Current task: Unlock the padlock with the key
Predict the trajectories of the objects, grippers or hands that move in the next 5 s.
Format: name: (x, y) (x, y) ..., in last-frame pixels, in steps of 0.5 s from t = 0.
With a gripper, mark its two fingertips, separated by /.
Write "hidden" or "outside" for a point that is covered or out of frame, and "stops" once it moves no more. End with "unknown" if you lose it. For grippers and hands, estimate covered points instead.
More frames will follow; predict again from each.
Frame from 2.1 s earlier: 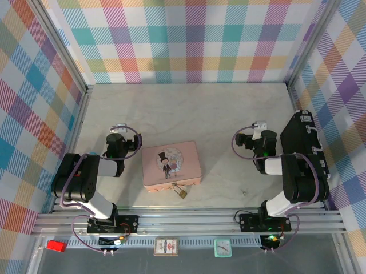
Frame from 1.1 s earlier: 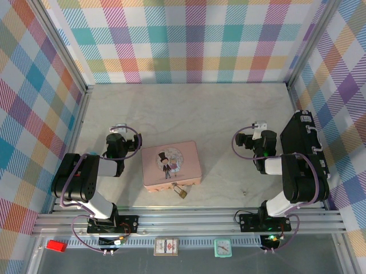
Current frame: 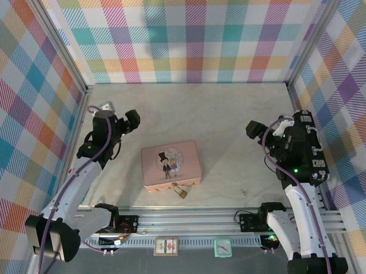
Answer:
robot's left gripper: (115, 123)/(133, 114) (133, 143)/(150, 137) (142, 145)/(160, 144) (140, 143)/(157, 143) (139, 143)/(157, 143) (139, 143)/(156, 143) (139, 144)/(156, 143) (139, 144)/(157, 143) (140, 145)/(158, 144) (150, 146)/(167, 148) (176, 148)/(189, 159)
robot's right gripper: (251, 122)/(268, 130) (228, 156)/(245, 164) (235, 187)/(247, 193) (241, 192)/(248, 195) (242, 191)/(247, 195) (243, 191)/(247, 196) (243, 189)/(245, 192) (244, 190)/(244, 190) (239, 180)/(240, 180) (230, 168)/(231, 168) (215, 147)/(216, 147)

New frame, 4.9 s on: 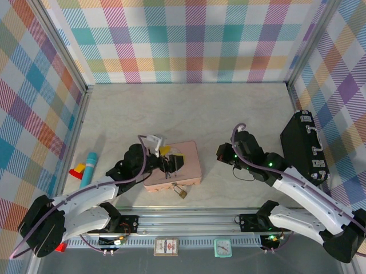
small metal key: hidden (202, 141) (202, 140) (202, 140) (202, 139) (202, 139) (200, 130) (185, 130) hidden (188, 170) (190, 169)
robot's left gripper: (171, 148)/(184, 155) (189, 140)/(199, 154) (201, 135)/(206, 146) (203, 138)/(206, 144) (203, 138)/(205, 142) (203, 139)/(203, 141) (200, 137)/(200, 137) (182, 129)/(182, 129) (173, 162)/(173, 162) (182, 170)/(182, 171) (184, 171)/(184, 171)
robot's right gripper: (218, 150)/(219, 151) (205, 141)/(206, 141) (201, 138)/(201, 138) (202, 137)/(203, 137) (203, 136)/(203, 136) (203, 136)/(203, 136) (203, 136)/(209, 138) (201, 156)/(213, 146) (194, 175)/(197, 162) (192, 173)/(193, 164) (192, 175)/(192, 169)

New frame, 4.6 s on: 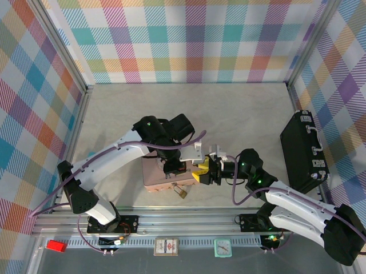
small metal key: (188, 170) (190, 169) (192, 167) (194, 166) (193, 167) (194, 166) (197, 165) (204, 161) (208, 162) stops
pink tin box: (172, 166) (172, 166) (172, 166) (172, 166) (172, 166) (172, 166) (172, 166) (172, 166) (172, 166) (171, 166) (172, 158)
robot's left gripper: (183, 171)/(183, 171) (184, 171)/(184, 171) (186, 171)/(186, 171) (187, 169)/(187, 169) (188, 169)/(188, 169) (188, 169)/(188, 169) (189, 160)/(190, 166) (163, 143)/(172, 149) (149, 186)/(159, 189) (155, 195)/(168, 198) (170, 181)/(183, 184)
robot's right gripper: (192, 173)/(193, 165) (192, 175)/(192, 169) (192, 174)/(192, 171) (192, 173)/(192, 167) (192, 169)/(192, 168) (193, 169)/(193, 168) (195, 166)/(195, 165) (207, 159)/(208, 159) (211, 164)/(211, 164) stops

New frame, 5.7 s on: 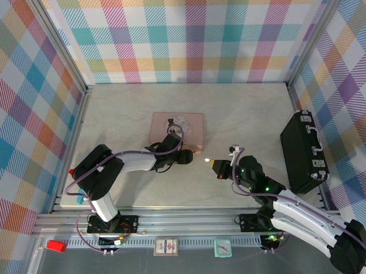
small metal key: (208, 160) (206, 158) (206, 156) (206, 156) (206, 157) (205, 159) (203, 159) (202, 157) (201, 153) (198, 153) (196, 153)
pink tin box: (177, 132) (177, 133) (179, 123) (179, 123) (179, 123) (179, 123) (178, 121) stops
robot's left gripper: (178, 154)/(189, 155) (175, 155)/(185, 154) (184, 144)/(193, 141) (184, 143)/(192, 141) (186, 141)/(191, 140) (187, 141)/(190, 140) (187, 140)/(188, 140) stops
robot's right gripper: (212, 162)/(212, 162) (209, 160)/(210, 160) (210, 158)/(210, 158) (210, 158)/(210, 158) (210, 159)/(210, 159) (208, 160)/(209, 160) (205, 163)/(205, 163) (203, 157)/(203, 158) (201, 155)/(201, 155) stops

